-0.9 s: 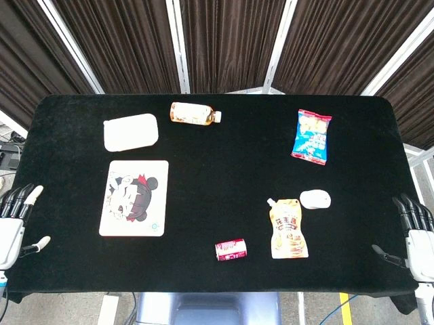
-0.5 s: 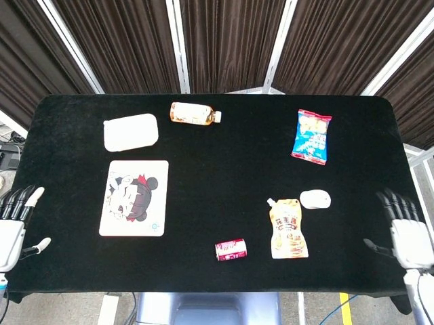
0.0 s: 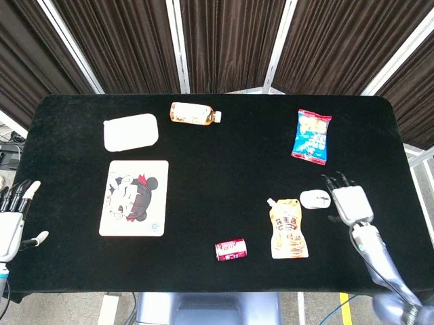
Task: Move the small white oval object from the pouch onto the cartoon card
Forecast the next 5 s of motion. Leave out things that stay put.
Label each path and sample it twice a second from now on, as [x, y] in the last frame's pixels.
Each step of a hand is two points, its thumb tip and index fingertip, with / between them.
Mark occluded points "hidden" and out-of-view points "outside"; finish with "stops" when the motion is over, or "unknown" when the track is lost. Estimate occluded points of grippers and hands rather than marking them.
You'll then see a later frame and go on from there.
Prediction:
white computer mouse: [315, 199] [315, 199] [315, 199] [287, 195] [245, 208] [220, 219] [216, 220] stops
left robot hand: [47, 232]/[39, 182] [45, 230]/[36, 180] [45, 231]/[37, 181] [46, 229]/[38, 179] [45, 230]/[36, 180] [43, 230]/[34, 180] [45, 230]/[37, 180] [59, 233]/[58, 184] [104, 232]/[120, 192] [172, 225]/[195, 205] [220, 227]/[238, 221]
right robot hand: [329, 217]/[323, 176] [321, 210]/[316, 176] [316, 210]/[312, 183] [289, 207]/[279, 183] [243, 218]/[232, 205] [215, 227]/[202, 225] [217, 225]/[200, 220] [277, 210]/[259, 185] [350, 219]/[350, 175] [371, 232]/[382, 183] [378, 232]/[391, 183]

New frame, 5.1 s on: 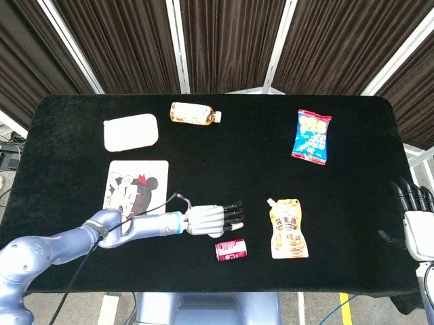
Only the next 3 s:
white computer mouse: [217, 221] [217, 221] [208, 219] [164, 208] [132, 202] stops
left robot hand: [226, 229]/[243, 225] [229, 232]/[237, 235] [220, 230]/[228, 234] [173, 221]/[182, 223] [138, 215]/[149, 216] [138, 215]/[158, 209] [133, 205]/[159, 184]
right robot hand: [379, 232]/[393, 183] [381, 230]/[396, 181] [378, 232]/[392, 183] [372, 234]/[383, 186] [366, 235]/[375, 186] stops

